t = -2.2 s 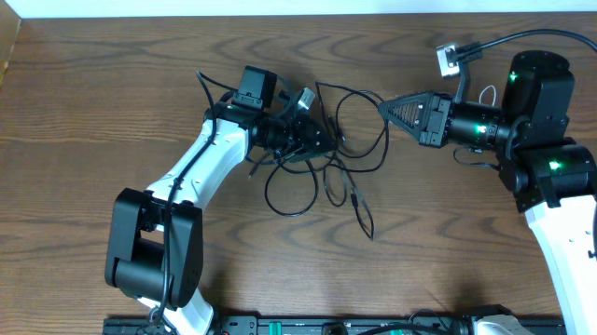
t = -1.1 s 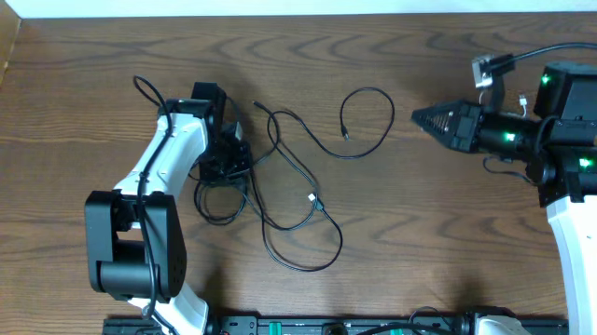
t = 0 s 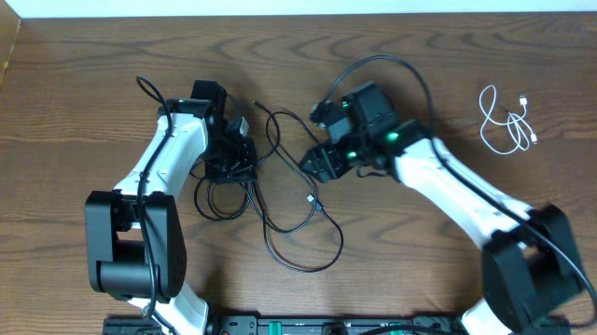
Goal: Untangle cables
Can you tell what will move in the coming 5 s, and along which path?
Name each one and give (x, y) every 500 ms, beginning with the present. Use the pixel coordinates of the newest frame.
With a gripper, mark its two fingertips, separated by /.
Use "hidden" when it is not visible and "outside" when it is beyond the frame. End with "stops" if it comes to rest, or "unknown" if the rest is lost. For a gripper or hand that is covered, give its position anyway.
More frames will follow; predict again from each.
long black cable: (312, 175) (312, 175) (312, 175) (322, 169) (326, 151) (326, 152) (341, 154) (387, 169) (426, 174) (438, 177) (443, 181)
short black cable: (256, 203) (256, 203) (256, 203) (265, 193) (278, 191) (280, 191) (278, 196) (269, 200) (268, 199) (281, 200) (297, 201)
robot's left gripper: (253, 178)/(255, 177) (253, 177)/(255, 177) (253, 177)/(255, 177) (258, 179)/(284, 167) (279, 171)/(299, 158) (273, 162)/(295, 146) (261, 166)/(267, 164) (239, 172)/(241, 171) (213, 188)/(238, 179) (218, 154)/(246, 142) (227, 152)/(257, 143)
robot's right gripper: (299, 167)/(320, 153) (282, 182)/(303, 166) (288, 179)/(288, 179) (310, 152)/(310, 152) (329, 122)/(329, 122) (325, 128)/(325, 128) (355, 131)/(355, 131) (416, 138)/(416, 138) (469, 135)/(469, 135) (491, 127)/(491, 127) (548, 123)/(548, 123)

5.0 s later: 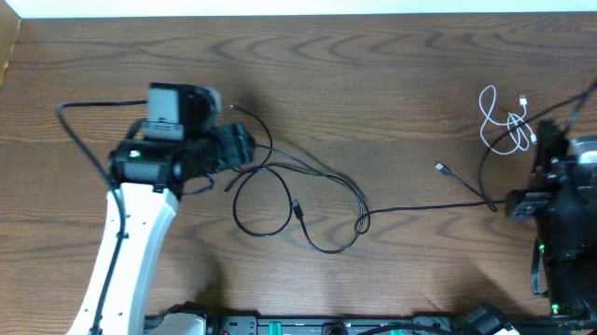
long black cable: (443, 181) (459, 196) (456, 205) (448, 207) (448, 207) (447, 206) (436, 199) (408, 186) (375, 188) (364, 188) (354, 188)
short black cable: (297, 201) (297, 201) (297, 201) (298, 202) (295, 202) (287, 194) (275, 175) (256, 164) (252, 167) stops
robot's left gripper: (227, 152)/(257, 143) (292, 187)/(322, 188) (333, 214)/(359, 218) (343, 206)/(369, 205) (353, 218)/(369, 217) (346, 209)/(348, 210) (261, 125)/(264, 125) (200, 142)/(202, 142) (186, 161)/(188, 160) (198, 175)/(200, 174) (199, 176)/(200, 175)
robot's right gripper: (548, 123)/(548, 123) outside outside outside outside outside (574, 145)/(574, 145) (486, 145)/(486, 145) (386, 142)/(386, 142) (339, 150)/(358, 139) (313, 158)/(335, 145)

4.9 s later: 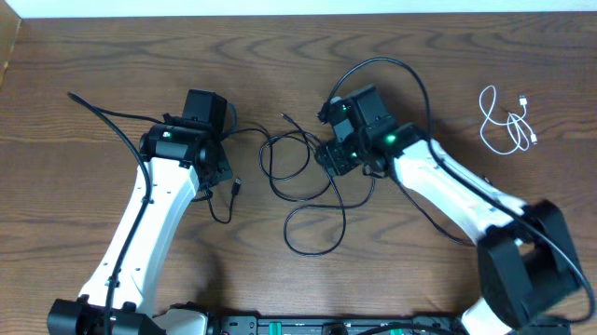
long black cable: (354, 188) (357, 185) (371, 173) (382, 175) (390, 179) (392, 184) (390, 188) (388, 190) (380, 191) (370, 193) (361, 195)
short black cable: (256, 169) (256, 168) (257, 160) (257, 158) (243, 156) (209, 156) (209, 156) (209, 156) (206, 161) (202, 167) (198, 174)
robot's left gripper: (199, 176)/(200, 176) (199, 176)/(200, 175) (199, 176)/(200, 175) (187, 175)/(189, 174) (165, 178)/(167, 177) (129, 193)/(130, 191) (134, 193)/(135, 191) (137, 192)/(138, 190) (136, 194)/(140, 188) (126, 217)/(152, 176) (126, 217)/(152, 176)
robot's right gripper: (317, 157)/(339, 144) (305, 156)/(312, 151) (315, 123)/(315, 123) (367, 119)/(367, 119) (409, 142)/(409, 142) (411, 147)/(411, 147) (410, 153)/(415, 153) (390, 172)/(423, 168) (379, 167)/(406, 165) (386, 165)/(411, 164) (366, 179)/(367, 179)

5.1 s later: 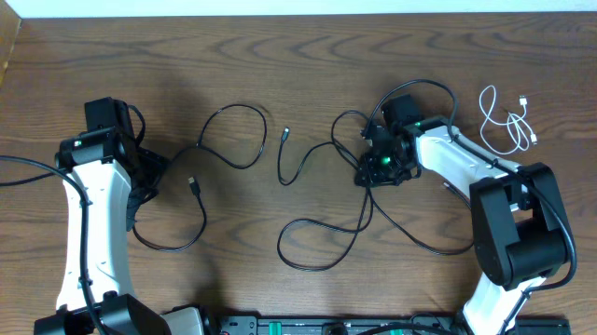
long black cable: (359, 195) (359, 195) (359, 195) (353, 194) (352, 196) (352, 196) (354, 196) (356, 195) (357, 195) (358, 191) (419, 157)
robot's right gripper: (356, 182)/(370, 181) (394, 186)/(436, 186) (436, 209)/(477, 230) (392, 173)/(412, 186) (369, 190)/(395, 200) (345, 194)/(384, 187) (359, 188)/(380, 185) (354, 187)/(378, 184) (360, 178)/(376, 176) (370, 173)/(370, 173) (380, 135)/(380, 135)

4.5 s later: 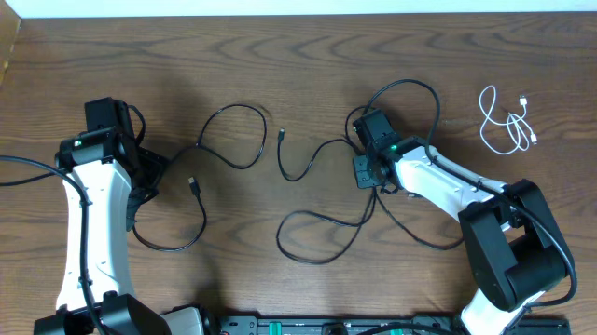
long black cable: (358, 191) (419, 157) (480, 123) (499, 146) (499, 156) stops
short black cable: (198, 175) (198, 175) (198, 175) (198, 175) (198, 175) (198, 175) (198, 175) (198, 175) (200, 174) (253, 160) (290, 150)
robot's right gripper: (370, 173)/(370, 173) (380, 135)/(380, 135) (556, 46)/(556, 46) outside (530, 98)/(568, 121) (457, 117)/(492, 139) (363, 133)/(394, 140) (264, 153)/(292, 146) (250, 148)/(261, 147) (328, 119)/(328, 119) (343, 133)/(343, 133)

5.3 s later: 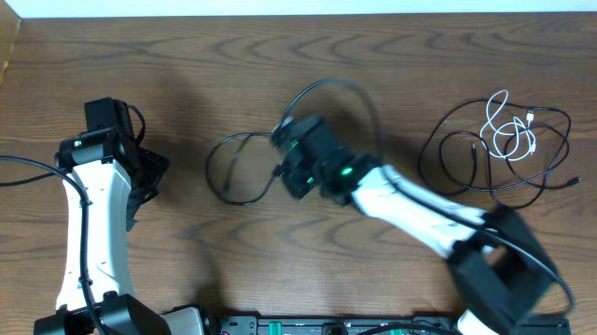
short black cable: (257, 166) (248, 170) (265, 174) (287, 179) (303, 184) (308, 186) (307, 187) (302, 179) (317, 116) (434, 128) (446, 135)
robot's right gripper: (282, 169)/(282, 169) (232, 209)/(253, 180) (242, 207)/(248, 196) (291, 229)/(301, 214) (304, 238)/(318, 214) (314, 242)/(333, 206) (321, 238)/(330, 220) (319, 231)/(319, 231) (356, 123)/(356, 123) (463, 107)/(476, 104) (445, 113)/(500, 102)

